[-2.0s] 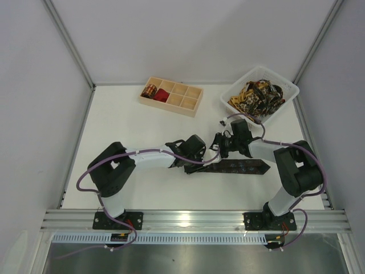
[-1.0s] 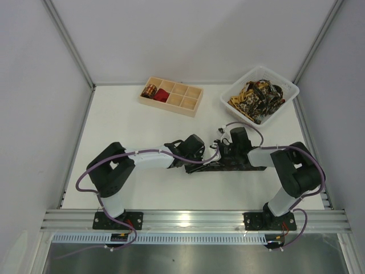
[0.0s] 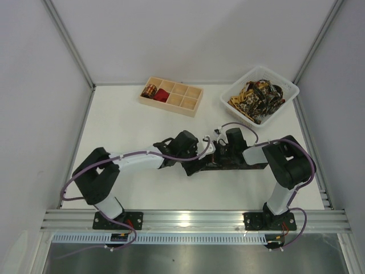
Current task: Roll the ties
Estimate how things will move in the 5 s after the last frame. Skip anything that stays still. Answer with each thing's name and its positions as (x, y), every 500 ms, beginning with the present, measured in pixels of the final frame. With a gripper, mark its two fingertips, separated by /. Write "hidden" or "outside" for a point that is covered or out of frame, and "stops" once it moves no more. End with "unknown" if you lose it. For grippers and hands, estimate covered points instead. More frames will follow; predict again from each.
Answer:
dark patterned tie: (230, 163) (230, 163) (230, 163) (230, 162) (230, 161) (230, 160) (230, 159) stops
robot's left gripper: (193, 155)/(199, 170) (176, 148)/(189, 154) (180, 162)/(192, 163) (185, 163)/(193, 164) (188, 164)/(194, 164) (190, 163)/(195, 163) (191, 162)/(195, 161) stops
robot's right gripper: (198, 164)/(198, 164) (198, 163)/(198, 163) (198, 162)/(198, 162) (198, 161)/(198, 161) (198, 161)/(198, 161) (198, 160)/(198, 160) (200, 158)/(200, 158) (202, 156)/(202, 156) (201, 156)/(201, 156) (201, 156)/(201, 156) (210, 144)/(210, 144)

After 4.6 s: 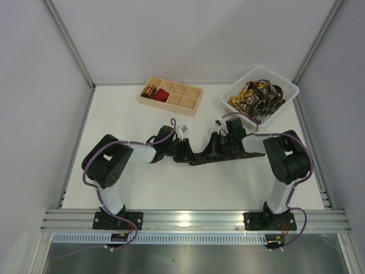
dark patterned tie: (229, 154) (229, 158) (227, 167) (224, 173) (222, 168) (223, 168) (223, 166) (224, 166) (226, 166) (228, 164) (231, 162)
robot's left gripper: (194, 161)/(198, 161) (192, 162)/(196, 162) (187, 165)/(191, 165) (183, 164)/(187, 164) (182, 161)/(186, 162) (183, 162)/(188, 163) (186, 161)/(191, 162) (189, 159)/(195, 160) (195, 159)/(200, 161) (200, 160)/(207, 162) (203, 160)/(210, 162)
robot's right gripper: (201, 155)/(201, 155) (212, 145)/(212, 145) (214, 162)/(214, 162) (213, 158)/(213, 158) (199, 162)/(199, 162) (193, 162)/(193, 162) (193, 161)/(193, 161) (194, 161)/(194, 161) (198, 162)/(198, 162) (200, 162)/(200, 162) (205, 162)/(205, 162)

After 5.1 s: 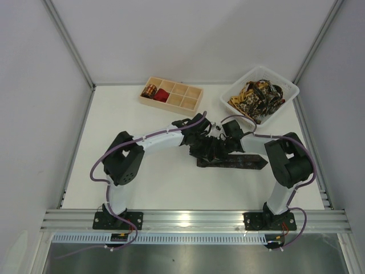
dark patterned tie: (232, 162) (236, 158) (238, 157) (234, 159) (226, 163) (225, 160) (225, 163) (226, 170) stops
robot's left gripper: (203, 160)/(211, 162) (206, 159)/(213, 161) (209, 158)/(216, 160) (203, 159)/(210, 161) (195, 164)/(202, 165) (195, 162)/(202, 163) (195, 161)/(202, 163) (195, 160)/(203, 162) (195, 160)/(203, 162) (196, 160)/(205, 163) (198, 160)/(208, 163)
robot's right gripper: (206, 162)/(206, 162) (213, 157)/(213, 157) (220, 154)/(220, 154) (207, 156)/(207, 156) (201, 163)/(201, 163) (211, 147)/(211, 147) (207, 156)/(207, 156) (210, 158)/(210, 158) (210, 157)/(210, 157) (207, 160)/(207, 160) (208, 160)/(208, 160)

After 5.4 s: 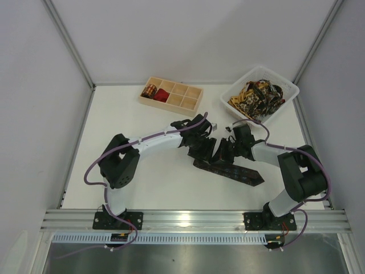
robot's left gripper: (201, 161)/(211, 164) (204, 161)/(213, 164) (204, 160)/(214, 164) (205, 160)/(214, 163) (205, 160)/(216, 164) (193, 151)/(205, 153) (201, 156)/(211, 158) (204, 163)/(213, 165) (207, 162)/(213, 163) (206, 162)/(210, 162) (195, 162)/(200, 163)
robot's right gripper: (210, 162)/(210, 162) (215, 163)/(215, 163) (213, 153)/(213, 153) (209, 156)/(209, 156) (212, 159)/(212, 159) (213, 161)/(213, 161) (214, 161)/(214, 161) (214, 161)/(214, 161) (215, 161)/(215, 161) (215, 160)/(215, 160) (210, 162)/(210, 162)

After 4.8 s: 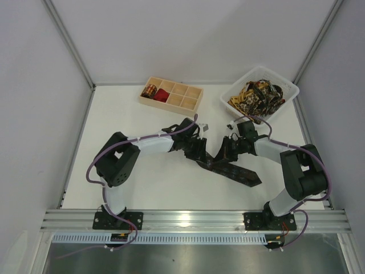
dark patterned tie: (229, 171) (222, 171) (220, 171) (220, 166) (220, 160) (221, 161) (224, 165) (225, 169) stops
robot's left gripper: (201, 161)/(206, 162) (192, 162)/(197, 163) (192, 162)/(199, 164) (196, 165)/(204, 168) (200, 164)/(209, 168) (202, 162)/(211, 167) (204, 160)/(213, 164) (205, 160)/(214, 164) (203, 161)/(213, 167) (202, 162)/(208, 166) (202, 161)/(207, 165)
robot's right gripper: (214, 161)/(214, 161) (207, 161)/(207, 161) (204, 161)/(204, 161) (204, 161)/(204, 161) (205, 160)/(205, 160) (206, 160)/(206, 160) (208, 161)/(208, 161) (212, 162)/(212, 162) (211, 164)/(211, 164) stops

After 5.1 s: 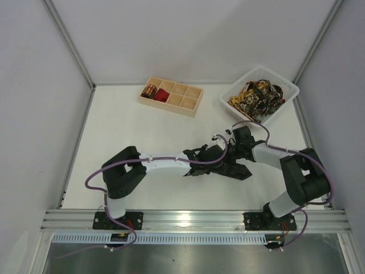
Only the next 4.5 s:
robot's right gripper: (213, 165)/(213, 165) (219, 167)/(219, 167) (218, 167)/(218, 167) (219, 168)/(219, 168) (218, 151)/(218, 151) (210, 141)/(210, 141) (217, 156)/(217, 156) (211, 151)/(217, 158) (202, 155)/(209, 162) (202, 158)/(208, 163)

